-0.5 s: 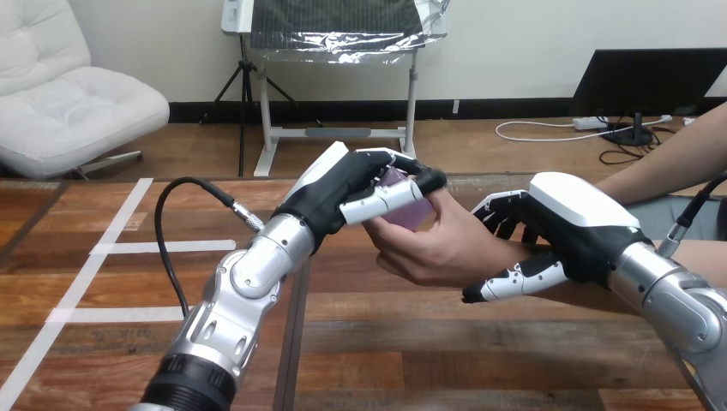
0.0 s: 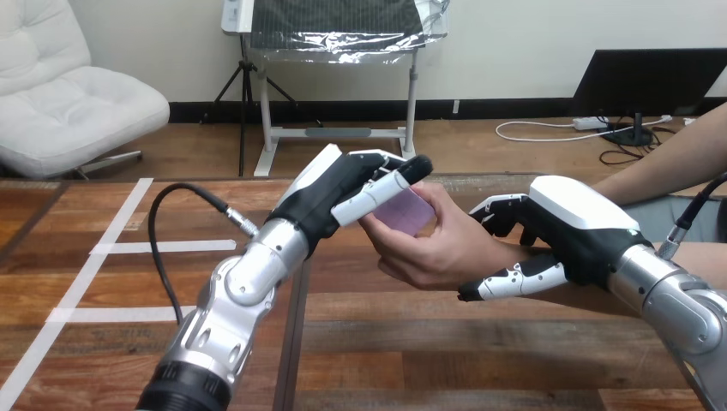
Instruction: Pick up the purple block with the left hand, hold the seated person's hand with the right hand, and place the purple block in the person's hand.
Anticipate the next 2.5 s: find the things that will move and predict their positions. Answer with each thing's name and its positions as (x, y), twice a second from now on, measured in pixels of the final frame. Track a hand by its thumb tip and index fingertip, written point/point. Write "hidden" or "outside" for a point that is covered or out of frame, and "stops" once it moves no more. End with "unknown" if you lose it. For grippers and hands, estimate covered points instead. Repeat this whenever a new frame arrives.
purple block: (403, 208) (403, 213) (403, 220) (403, 224) (403, 228) (406, 229)
left robot hand: (428, 163)/(409, 165) (419, 171)/(403, 171) (403, 178)/(389, 168) (366, 175)/(361, 156) (308, 185)/(315, 163) (256, 204)/(277, 177)
right robot hand: (459, 293)/(467, 221) (456, 284)/(459, 208) (463, 254)/(470, 177) (490, 223)/(488, 158) (525, 196)/(510, 143) (543, 187)/(496, 156)
person's hand: (413, 185)/(361, 217) (411, 190)/(362, 223) (410, 195)/(360, 223) (411, 202)/(361, 226) (412, 208)/(362, 230) (415, 207)/(363, 232)

